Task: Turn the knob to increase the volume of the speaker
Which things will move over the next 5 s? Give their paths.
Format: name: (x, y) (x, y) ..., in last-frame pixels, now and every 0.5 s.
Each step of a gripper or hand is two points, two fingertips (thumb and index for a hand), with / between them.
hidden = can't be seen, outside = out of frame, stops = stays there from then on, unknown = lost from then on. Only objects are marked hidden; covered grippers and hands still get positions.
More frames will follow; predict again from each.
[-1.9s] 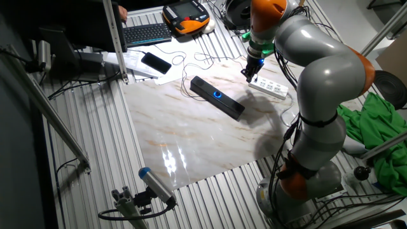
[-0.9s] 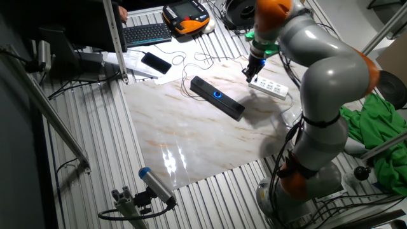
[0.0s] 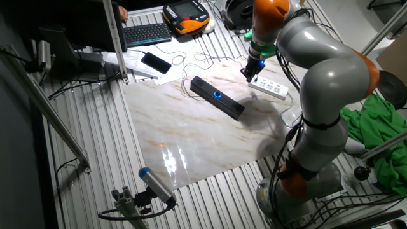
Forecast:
gripper: (247, 82)/(247, 82) (247, 82)/(248, 82) (240, 81)/(244, 80) (228, 83)/(232, 81) (220, 87)/(224, 84) (218, 90)/(222, 87) (217, 92)/(221, 90) (216, 94)/(220, 91) (214, 96)/(220, 91) stops

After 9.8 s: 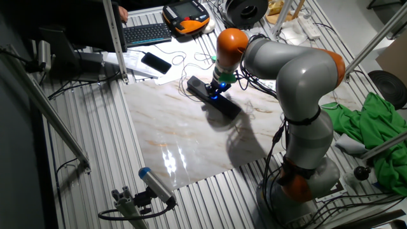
gripper: (211, 97)/(215, 96) (210, 97)/(215, 96) (209, 97)/(214, 97) (207, 98)/(212, 98) (205, 99)/(210, 99) stops

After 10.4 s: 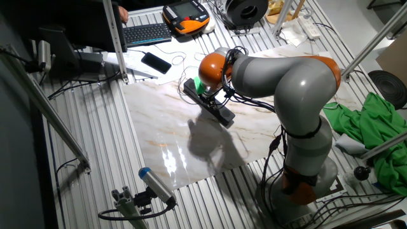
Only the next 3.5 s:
human hand: (126, 15)/(125, 21) (126, 15)/(125, 21) (126, 15)/(125, 21) (126, 15)/(125, 21) (124, 15)/(126, 19) (123, 15)/(128, 18) (132, 20)/(139, 23) (141, 27)/(147, 31)
gripper: (204, 98)/(206, 103) (204, 94)/(207, 102) (205, 93)/(208, 98) (209, 91)/(210, 92) (212, 90)/(212, 90) (217, 87)/(217, 87) (223, 88)/(223, 88) (227, 89)/(227, 89)

